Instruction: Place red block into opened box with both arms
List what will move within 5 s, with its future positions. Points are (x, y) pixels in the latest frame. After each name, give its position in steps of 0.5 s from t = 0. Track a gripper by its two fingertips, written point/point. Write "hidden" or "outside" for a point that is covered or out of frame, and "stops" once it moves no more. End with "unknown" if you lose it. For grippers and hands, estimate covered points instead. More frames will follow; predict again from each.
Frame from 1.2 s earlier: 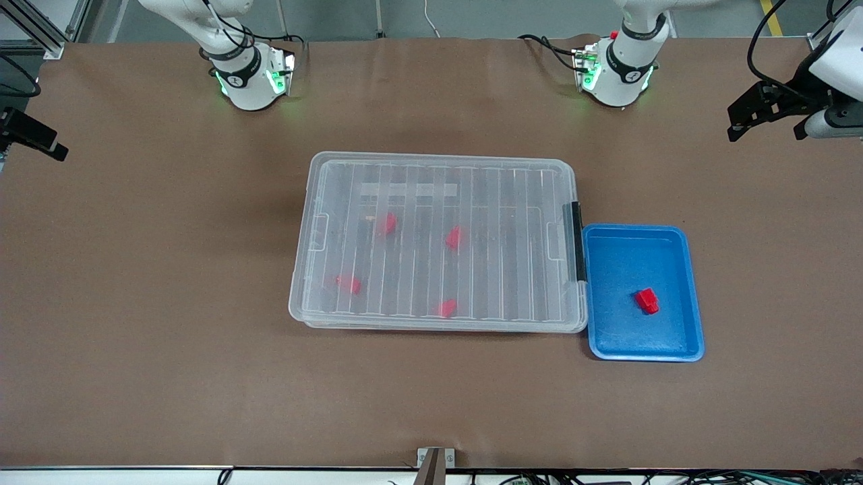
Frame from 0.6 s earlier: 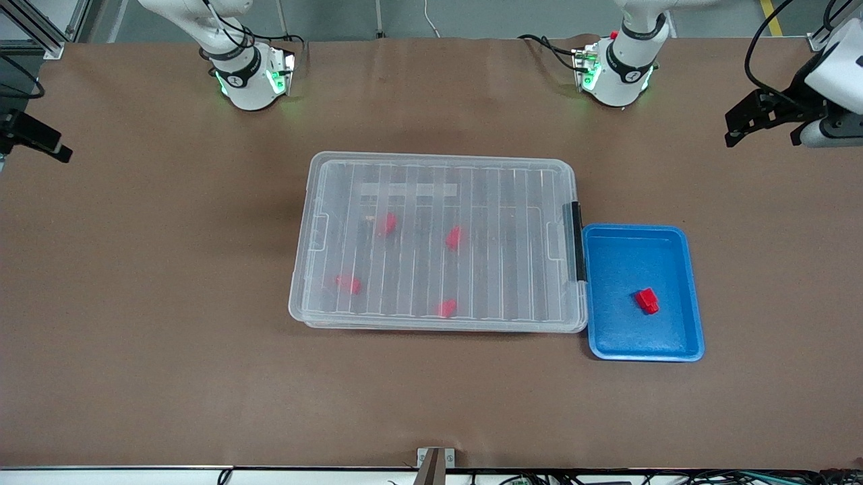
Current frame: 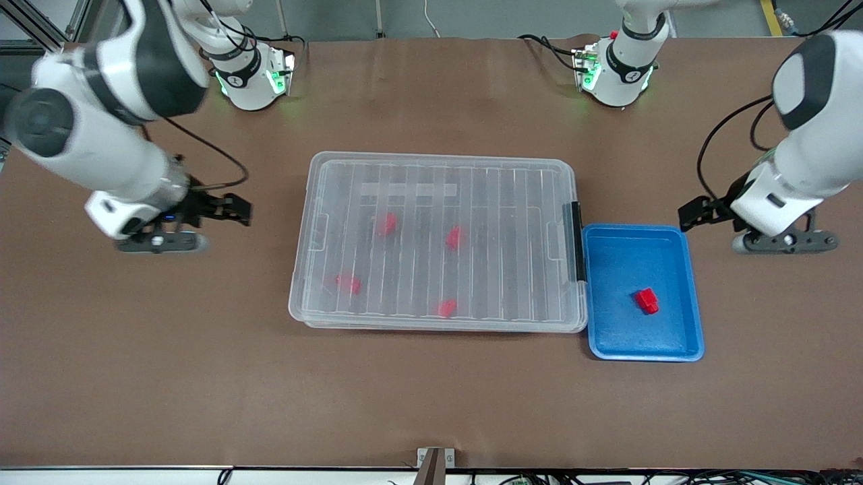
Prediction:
clear plastic lid: (438, 240) (438, 240) (437, 240) (411, 239) (382, 239) (360, 238) (345, 237) (336, 237) stops
red block: (647, 300) (647, 300) (647, 300) (649, 301) (651, 303) (642, 283) (627, 256) hidden hidden hidden hidden
robot's left gripper: (682, 229)/(730, 229) (645, 275)/(685, 271) (635, 292)/(670, 286) (637, 301)/(665, 294) (639, 301)/(651, 299) (648, 288)/(661, 285) (575, 239)/(590, 237) (516, 236)/(531, 235) (502, 239)/(516, 240) (496, 243)/(509, 244) (499, 242)/(533, 243)
robot's right gripper: (202, 223)/(248, 221) (259, 247)/(301, 244) (267, 256)/(307, 253) (246, 258)/(287, 256) (214, 256)/(256, 253) (184, 254)/(227, 249) (170, 253)/(213, 248) (156, 253)/(201, 248) (111, 244)/(162, 248) (8, 175)/(61, 188) outside/(49, 176)

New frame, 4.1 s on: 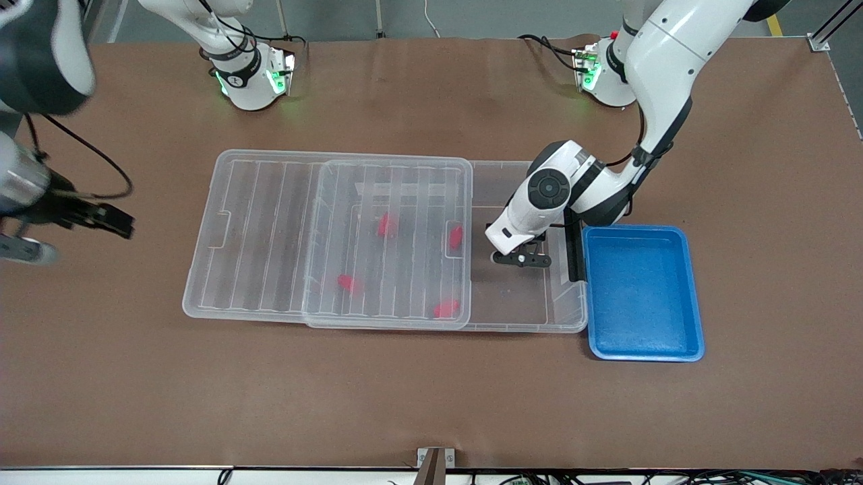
clear plastic lid: (336, 237) (336, 237) (336, 237) (336, 237) (336, 237) (336, 237) (336, 237) (347, 238) (371, 239) (390, 240) (405, 241)
robot's left gripper: (500, 241)/(514, 242) (496, 244)/(512, 245) (498, 238)/(537, 239) (534, 237)/(581, 233) (610, 234)/(664, 228) (671, 191)/(731, 186) (732, 142)/(794, 137) (739, 133)/(801, 130) (730, 132)/(790, 131) (727, 139)/(787, 137) (726, 141)/(786, 139)
robot's right gripper: (80, 227)/(133, 235) outside/(48, 180) outside/(50, 175) outside/(53, 173) (20, 181)/(74, 183) (132, 240)/(149, 238) (190, 232)/(191, 232) (213, 230)/(213, 230) (236, 231)/(236, 231) (272, 233)/(272, 233) (282, 236)/(282, 236)

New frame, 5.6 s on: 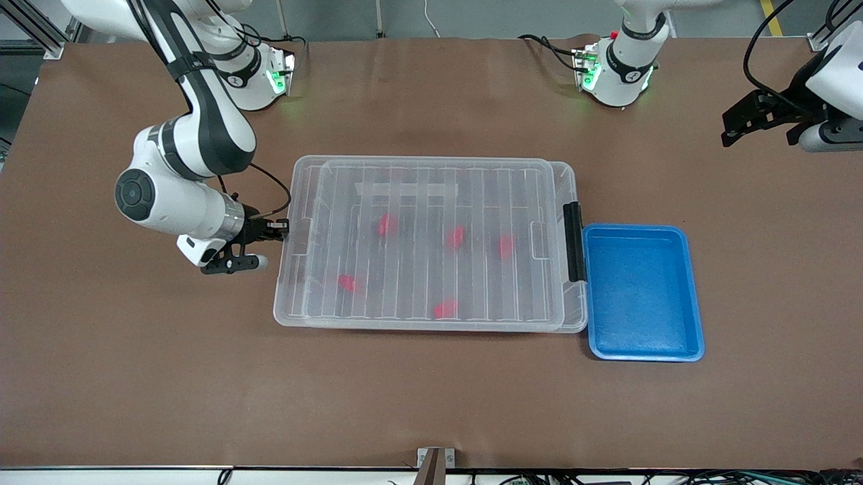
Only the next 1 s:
robot's right gripper: (286, 236)/(286, 236) (274, 236)/(277, 236) (117, 221)/(154, 222)

